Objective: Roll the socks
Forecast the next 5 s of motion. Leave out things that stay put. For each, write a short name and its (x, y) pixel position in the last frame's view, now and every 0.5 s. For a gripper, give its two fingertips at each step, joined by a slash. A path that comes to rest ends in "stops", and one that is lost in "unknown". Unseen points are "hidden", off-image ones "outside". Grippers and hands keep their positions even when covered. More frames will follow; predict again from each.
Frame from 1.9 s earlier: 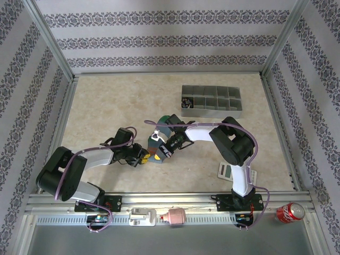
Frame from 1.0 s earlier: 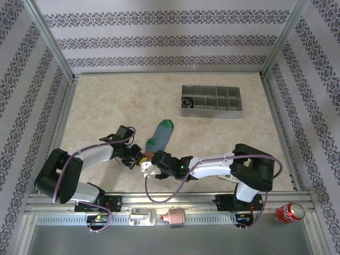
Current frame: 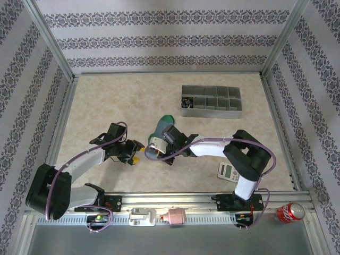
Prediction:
blue sock with green toe: (159, 138) (159, 138) (162, 139) (160, 142) (157, 143) (155, 142) (154, 140) (156, 141) (158, 145) (155, 143) (152, 141)
robot's left gripper: (139, 158)/(144, 151) (147, 158)/(151, 152) (155, 151)/(155, 151) (147, 159)/(147, 159) (145, 162)/(145, 162) (141, 161)/(144, 156) (139, 159)/(144, 149) (145, 159)/(149, 149) (146, 159)/(147, 159) (143, 161)/(143, 161) (143, 161)/(143, 159)
robot's right gripper: (159, 157)/(159, 157) (159, 156)/(159, 156) (160, 156)/(160, 156) (161, 163)/(163, 153) (152, 168)/(152, 159) (151, 161)/(151, 161) (155, 158)/(155, 158) (156, 157)/(156, 157) (160, 165)/(163, 157) (153, 170)/(152, 158) (151, 161)/(151, 161)

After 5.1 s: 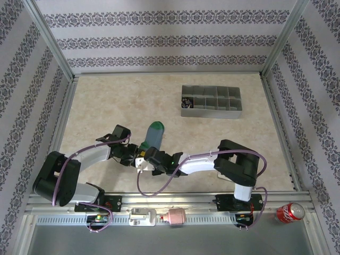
blue sock with green toe: (151, 141) (152, 140) (154, 140) (157, 142) (155, 145) (154, 143) (154, 143) (154, 143) (157, 143) (155, 147) (152, 147)
robot's left gripper: (141, 163)/(144, 157) (137, 158)/(141, 148) (144, 155)/(148, 147) (149, 154)/(149, 154) (145, 160)/(145, 160) (145, 160)/(145, 160) (139, 162)/(143, 151) (143, 160)/(147, 151) (148, 156)/(149, 156) (144, 161)/(144, 161) (143, 161)/(143, 161)
robot's right gripper: (151, 160)/(151, 160) (153, 157)/(153, 157) (154, 155)/(154, 155) (155, 157)/(156, 156) (155, 166)/(156, 154) (152, 161)/(152, 159) (155, 159)/(155, 159) (156, 158)/(156, 158) (157, 159)/(158, 156) (154, 173)/(154, 161) (152, 162)/(152, 162)

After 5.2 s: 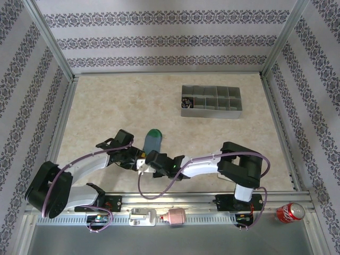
blue sock with green toe: (151, 146) (152, 146) (154, 146) (154, 146) (153, 147) (153, 147) (153, 147) (153, 146) (156, 147) (161, 147) (160, 147)
robot's left gripper: (140, 165)/(143, 157) (141, 162)/(146, 152) (147, 157)/(147, 156) (145, 161)/(145, 160) (145, 161)/(145, 160) (144, 160)/(145, 159) (139, 165)/(142, 152) (139, 160)/(142, 150) (146, 159)/(150, 150) (152, 154)/(152, 154) (150, 158)/(150, 157)
robot's right gripper: (152, 162)/(152, 162) (155, 159)/(155, 159) (155, 159)/(155, 158) (153, 170)/(154, 159) (151, 164)/(151, 154) (150, 160)/(150, 160) (153, 158)/(153, 158) (155, 157)/(155, 157) (155, 155)/(155, 155) (157, 155)/(157, 154) (158, 163)/(161, 151)

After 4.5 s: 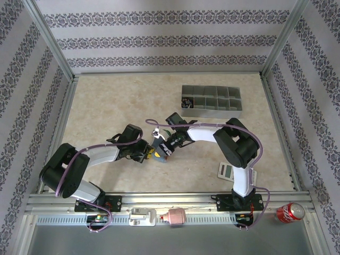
blue sock with green toe: (161, 147) (160, 147) (159, 147) (158, 147) (159, 149) (160, 150) (162, 151) (160, 154) (153, 158) (152, 156) (151, 154)
robot's left gripper: (152, 155)/(152, 154) (150, 158)/(150, 157) (150, 157)/(150, 157) (141, 160)/(146, 148) (141, 156)/(144, 145) (151, 155)/(156, 145) (153, 152)/(159, 142) (159, 151)/(159, 151) (142, 161)/(143, 160) (144, 160)/(145, 159) (142, 160)/(144, 156)
robot's right gripper: (157, 155)/(157, 154) (158, 163)/(161, 151) (153, 160)/(154, 155) (154, 155)/(154, 155) (158, 151)/(158, 151) (161, 152)/(161, 152) (161, 151)/(161, 151) (163, 151)/(163, 151) (156, 158)/(160, 147) (148, 166)/(153, 155) (148, 160)/(148, 160)

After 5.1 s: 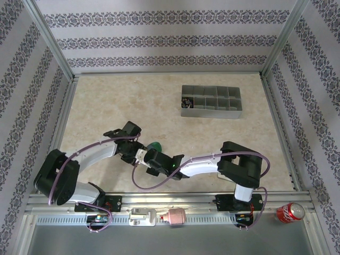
blue sock with green toe: (151, 153) (150, 152) (156, 152) (154, 155) (152, 157) (151, 157) (151, 154) (151, 152) (156, 152) (159, 152) (155, 155)
robot's left gripper: (139, 162)/(144, 154) (137, 155)/(143, 142) (147, 156)/(153, 148) (152, 152)/(152, 151) (141, 163)/(142, 161) (144, 161)/(145, 160) (139, 162)/(146, 152) (142, 155)/(146, 144) (147, 156)/(153, 147) (153, 152)/(153, 151) (150, 156)/(151, 155)
robot's right gripper: (148, 160)/(148, 160) (153, 156)/(153, 156) (157, 154)/(157, 154) (159, 152)/(159, 152) (155, 160)/(159, 151) (147, 168)/(151, 157) (150, 161)/(150, 160) (155, 156)/(155, 156) (157, 154)/(158, 154) (162, 158)/(166, 152) (155, 162)/(159, 150)

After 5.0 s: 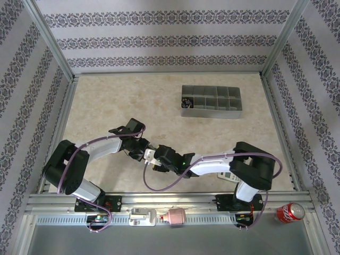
blue sock with green toe: (155, 155) (152, 152) (154, 151) (156, 151) (160, 149) (168, 126) (171, 122) (172, 121) (175, 116) (184, 109) (196, 103)
robot's left gripper: (150, 156)/(151, 155) (145, 156)/(150, 148) (147, 156)/(153, 145) (150, 155)/(155, 145) (157, 147)/(157, 147) (165, 125)/(165, 123) (168, 120)/(169, 117) (168, 120)/(169, 117) (168, 121)/(169, 116) (153, 114)/(161, 102) (135, 112)/(145, 105)
robot's right gripper: (155, 162)/(159, 150) (153, 154)/(153, 154) (155, 151)/(155, 151) (158, 150)/(158, 150) (161, 150)/(161, 150) (172, 125)/(181, 130) (171, 114)/(174, 129) (170, 114)/(172, 126) (171, 117)/(171, 117) (205, 90)/(207, 91) (200, 96)/(202, 96)

